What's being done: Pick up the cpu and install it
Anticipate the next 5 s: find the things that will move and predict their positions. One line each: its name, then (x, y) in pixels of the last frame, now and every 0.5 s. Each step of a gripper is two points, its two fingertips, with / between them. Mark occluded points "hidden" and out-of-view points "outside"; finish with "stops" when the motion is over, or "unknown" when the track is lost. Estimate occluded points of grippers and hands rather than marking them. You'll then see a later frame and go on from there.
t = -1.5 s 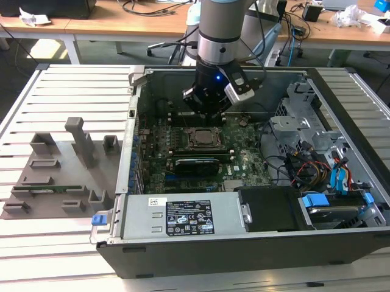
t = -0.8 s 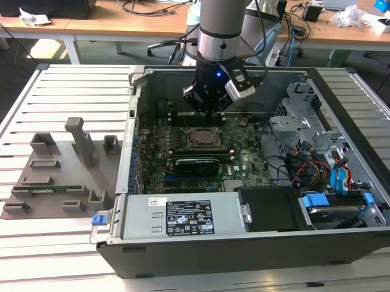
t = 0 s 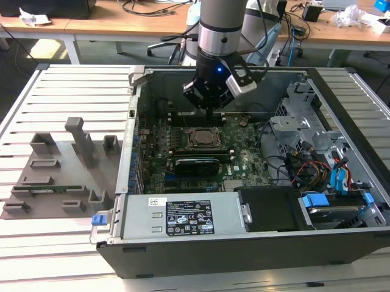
gripper: (208, 120)/(207, 120) (208, 119)/(208, 119) (208, 117)/(208, 117) (208, 115)/(208, 115) (209, 113)/(209, 113) (209, 109)/(209, 109) (210, 107)/(209, 107) (209, 107)/(208, 107) (204, 107)/(203, 107) (198, 108)/(197, 108) (188, 108)/(188, 108)

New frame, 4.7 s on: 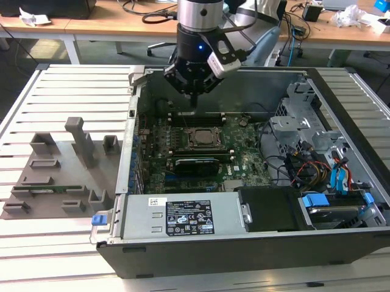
metal CPU socket lever: (185, 121) (185, 121) (185, 121) (185, 121) (185, 121) (186, 121) (187, 120) (188, 119) (192, 120) (198, 122) (200, 122)
gripper: (193, 108)/(193, 108) (184, 107)/(184, 107) (179, 107)/(179, 107) (176, 108)/(175, 108) (175, 110)/(175, 110) (178, 111)/(178, 111) (184, 111)/(184, 111) (186, 111)/(186, 111) stops

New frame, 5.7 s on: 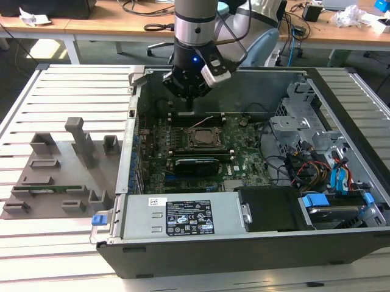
gripper: (189, 109)/(189, 109) (190, 112)/(189, 112) (192, 115)/(192, 115) (194, 118)/(194, 118) (194, 120)/(194, 120) (194, 121)/(194, 121) (194, 122)/(194, 122) (198, 124)/(197, 124) (200, 124)/(200, 124) (203, 125)/(202, 125) (205, 126)/(204, 126)

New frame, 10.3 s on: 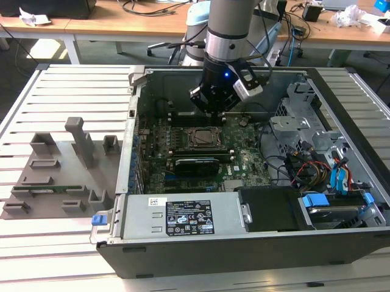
gripper: (212, 124)/(212, 124) (213, 121)/(213, 121) (213, 120)/(213, 120) (213, 120)/(213, 120) (213, 120)/(213, 120) (213, 122)/(213, 122) (214, 123)/(214, 123) (214, 125)/(214, 125) (214, 125)/(214, 125) (214, 126)/(214, 126) (215, 132)/(215, 132)

